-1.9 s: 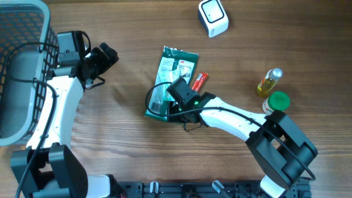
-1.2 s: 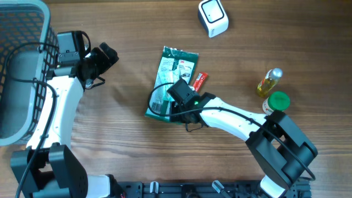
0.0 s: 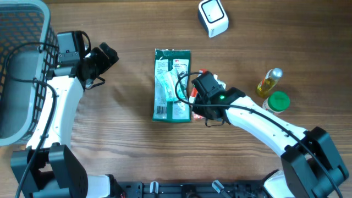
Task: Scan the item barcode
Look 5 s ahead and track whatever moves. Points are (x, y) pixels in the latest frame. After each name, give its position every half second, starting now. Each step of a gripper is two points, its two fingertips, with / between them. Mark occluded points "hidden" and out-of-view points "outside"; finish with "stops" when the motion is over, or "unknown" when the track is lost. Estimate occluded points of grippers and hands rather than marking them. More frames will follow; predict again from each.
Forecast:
small red tissue pack: (202, 111) (202, 111) (202, 111) (202, 111) (202, 111) (202, 111) (202, 113) (199, 123) (193, 125) stops
robot's right gripper: (199, 107)/(204, 110) (197, 112)/(202, 114) (201, 113)/(201, 113) (203, 85)/(203, 85) (203, 90)/(203, 90) (203, 89)/(203, 89) (206, 92)/(206, 92) (208, 120)/(209, 120) (200, 127)/(207, 128) (197, 124)/(204, 125) (199, 125)/(201, 125)

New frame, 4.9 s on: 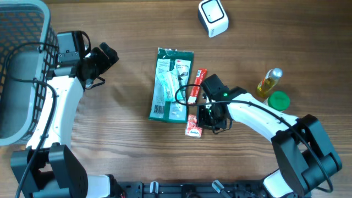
small red tissue pack: (194, 126) (199, 121) (203, 116) (207, 111) (206, 111) (204, 110) (202, 109) (199, 113) (204, 112) (211, 110) (238, 52)
robot's right gripper: (198, 125)/(203, 127) (215, 111)/(217, 112) (214, 112)/(217, 113) (213, 112)/(213, 112) (208, 101)/(208, 101) (207, 104)/(207, 104) (206, 108)/(206, 108) (203, 111)/(203, 111) (211, 111)/(212, 111) (217, 109)/(217, 109) (248, 50)/(248, 50)

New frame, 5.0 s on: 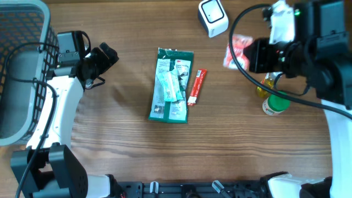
red stick sachet: (197, 87) (197, 87) (197, 87) (197, 87) (197, 87) (197, 87) (197, 87) (197, 87) (197, 87) (200, 91) (201, 93)
small red tissue pack: (238, 52) (232, 26) hidden hidden hidden hidden (238, 89) stops
robot's right gripper: (248, 50)/(248, 50) (239, 22)/(240, 22) outside (217, 6)/(217, 6) (224, 7)/(224, 6) (241, 47)/(242, 47) (238, 87)/(238, 87) (203, 77)/(225, 80) (184, 91)/(193, 94) (193, 100)/(203, 102) (200, 100)/(208, 101)

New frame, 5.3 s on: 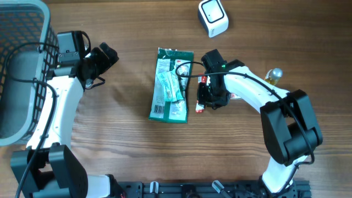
red stick sachet: (201, 93) (202, 93) (202, 93) (201, 93) (202, 93) (201, 92) (202, 92) (203, 92) (204, 91) (193, 103) (193, 87)
robot's right gripper: (200, 103)/(207, 105) (201, 105)/(204, 105) (198, 104)/(205, 106) (198, 102)/(206, 104) (201, 104)/(207, 106) (199, 103)/(205, 104) (198, 102)/(204, 104) (201, 103)/(203, 104) (203, 103)/(203, 103) (200, 119)/(200, 119) (199, 127)/(199, 126)

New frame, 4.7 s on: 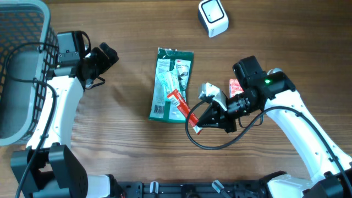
red stick sachet: (185, 111) (199, 71) (214, 31) (221, 14) (224, 12) (226, 11) (228, 19) hidden (241, 91) stops
robot's right gripper: (198, 125)/(198, 124) (195, 110)/(195, 109) (219, 43)/(219, 43) (228, 24)/(228, 24) (234, 24)/(234, 24) (235, 19)/(235, 19) (235, 25)/(235, 25) (242, 70)/(242, 70) (242, 94)/(243, 94) (227, 90)/(239, 89) (214, 82)/(221, 83)

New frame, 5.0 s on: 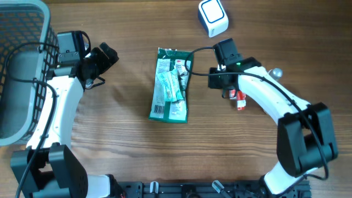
red stick sachet: (241, 91) (251, 93) stops
small red tissue pack: (237, 89) (247, 91) hidden hidden (247, 91) (247, 91) (247, 91) (247, 91) (247, 91) (247, 91) hidden
robot's left gripper: (95, 71)/(115, 54) (95, 71)/(115, 54) (95, 71)/(115, 54) (103, 71)/(113, 63) (156, 92)/(160, 90) (162, 97)/(167, 95) (162, 98)/(162, 98) (153, 95)/(153, 95) (157, 77)/(157, 77) (165, 80)/(165, 80) (164, 80)/(164, 80)
robot's right gripper: (214, 82)/(221, 83) (231, 89)/(240, 90) (177, 82)/(188, 82) (173, 75)/(186, 75) (175, 71)/(186, 73) (169, 77)/(178, 78) (173, 81)/(173, 81) (172, 81)/(174, 81) (177, 78)/(178, 78) (173, 87)/(173, 87) (168, 91)/(168, 91)

